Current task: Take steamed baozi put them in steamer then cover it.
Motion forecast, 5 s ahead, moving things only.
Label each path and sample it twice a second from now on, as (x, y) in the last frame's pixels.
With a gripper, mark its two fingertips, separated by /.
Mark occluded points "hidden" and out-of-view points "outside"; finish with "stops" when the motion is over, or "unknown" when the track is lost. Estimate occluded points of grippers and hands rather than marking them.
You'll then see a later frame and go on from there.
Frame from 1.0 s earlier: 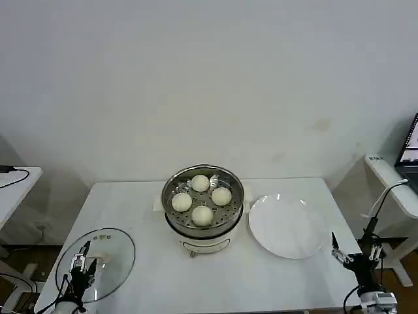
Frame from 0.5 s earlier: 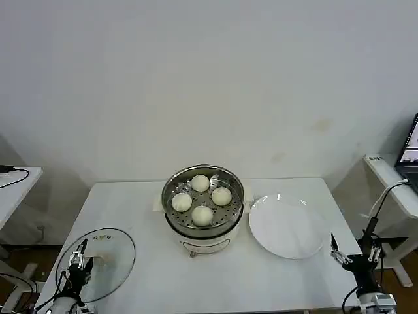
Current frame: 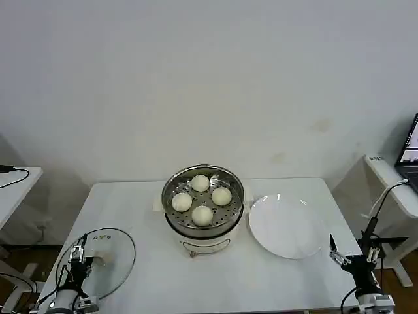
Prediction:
glass lid with white handle: (95, 265) (95, 261) (94, 256) (96, 247) (112, 221) (128, 196) (153, 185) (181, 186) (198, 190) (202, 194) (203, 195)
robot's left gripper: (91, 236)/(97, 251) (96, 242)/(96, 242) (98, 240)/(98, 240) (94, 232)/(94, 232) (83, 203)/(83, 203) (112, 174)/(112, 174) (156, 163)/(156, 163) (184, 165)/(184, 165) (201, 168)/(201, 168) (206, 172)/(206, 172) (206, 174)/(206, 174)
robot's right gripper: (333, 230)/(360, 228) (332, 231)/(359, 229) (331, 232)/(358, 229) (329, 230)/(355, 227) (324, 229)/(350, 225) (320, 232)/(346, 228) (314, 232)/(339, 228) (307, 235)/(332, 231) stops

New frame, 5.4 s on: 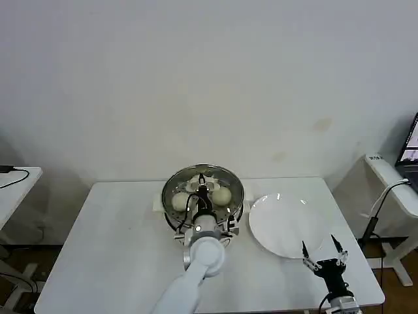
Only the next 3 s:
robot's left gripper: (206, 175)/(206, 175) (206, 166)/(208, 182) (208, 168)/(211, 185) (202, 169)/(208, 186) (136, 182)/(162, 194) (90, 234)/(120, 235) (80, 262)/(110, 261)
robot's right gripper: (305, 237)/(329, 233) (303, 238)/(328, 233) (302, 239)/(326, 234) (302, 240)/(326, 235) (298, 242)/(322, 236) (297, 246)/(321, 240) (292, 255)/(316, 250)

